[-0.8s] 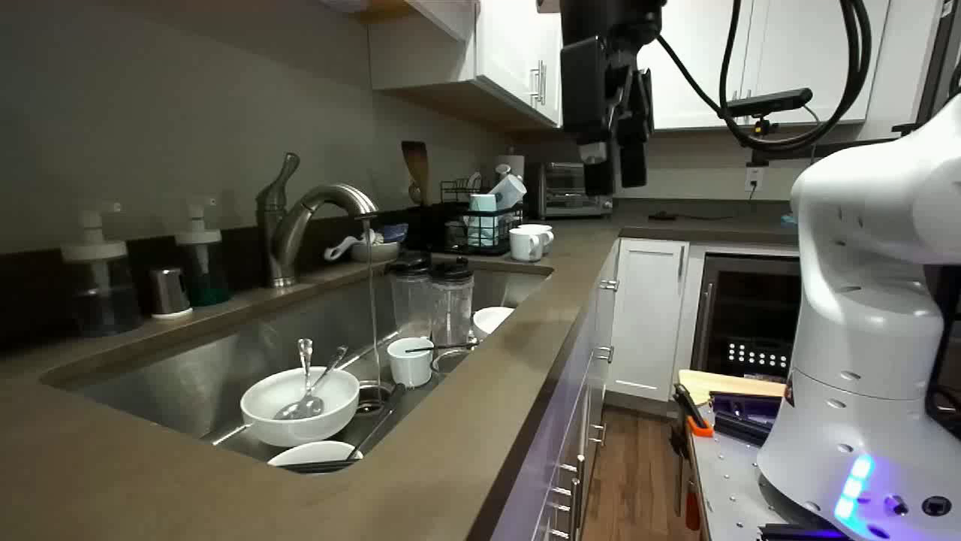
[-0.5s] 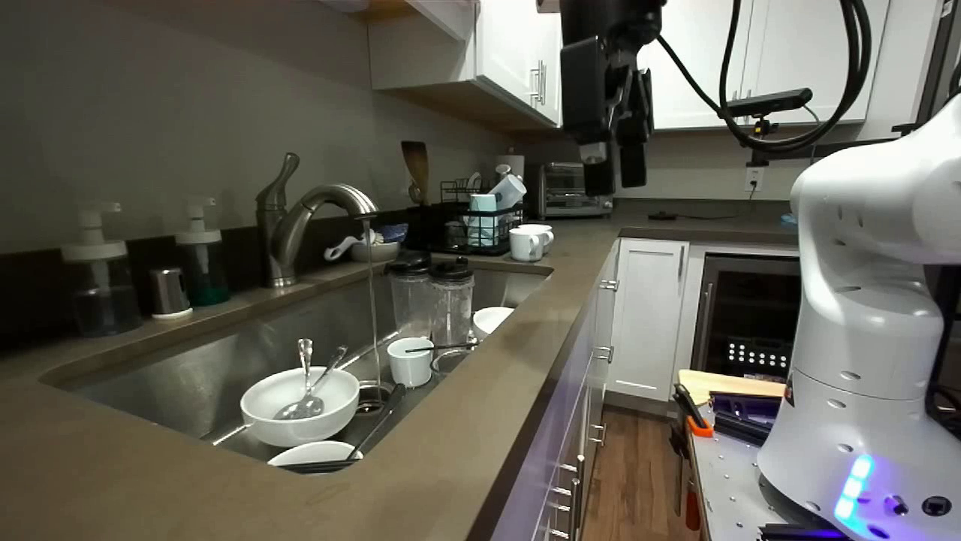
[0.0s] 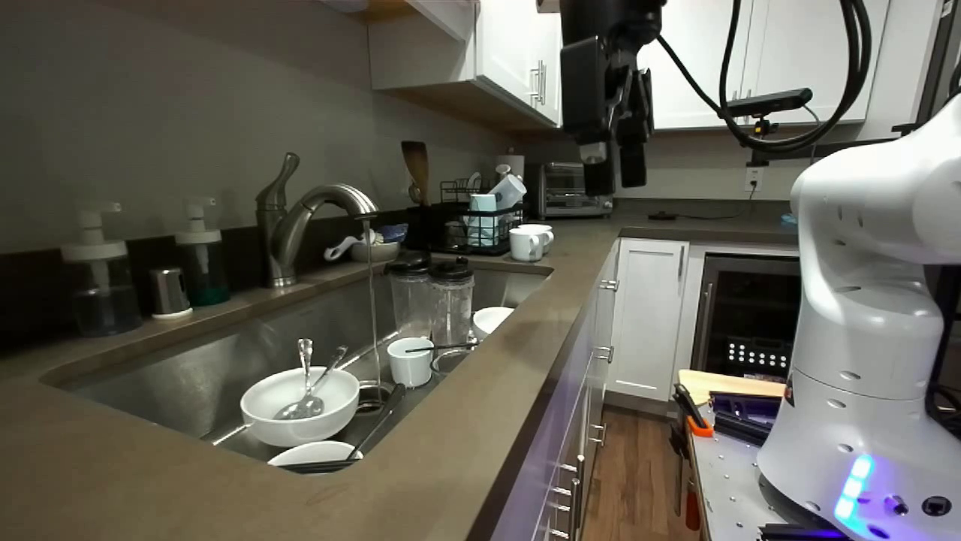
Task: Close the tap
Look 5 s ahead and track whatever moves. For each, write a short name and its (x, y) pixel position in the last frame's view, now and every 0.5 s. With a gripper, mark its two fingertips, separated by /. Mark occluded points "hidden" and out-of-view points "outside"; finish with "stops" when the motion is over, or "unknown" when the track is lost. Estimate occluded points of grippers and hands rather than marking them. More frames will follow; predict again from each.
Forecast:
gripper: (634, 187)/(602, 197) (609, 182)/(573, 191) (506, 163)/(463, 170) (437, 143)/(399, 151) (421, 138)/(381, 144) (383, 113)/(340, 117) (346, 113)/(321, 115) (299, 118)/(296, 118) (280, 121)/(279, 121) (277, 131)/(276, 131) (281, 141)/(279, 142)

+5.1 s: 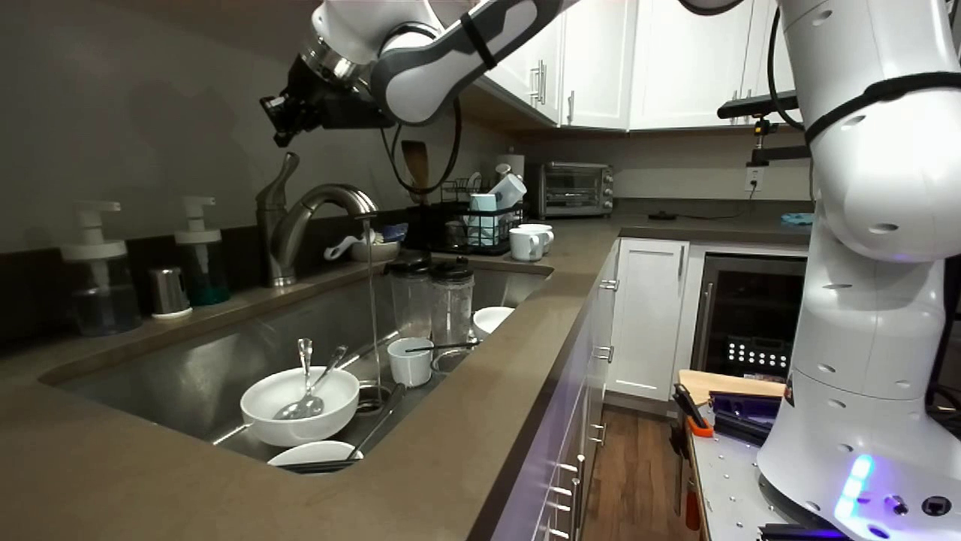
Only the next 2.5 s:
gripper: (280, 143)/(279, 143) (282, 156)/(280, 157) (285, 158)/(283, 159) (287, 156)/(286, 156) (330, 154)/(329, 154) (377, 174)/(376, 174)

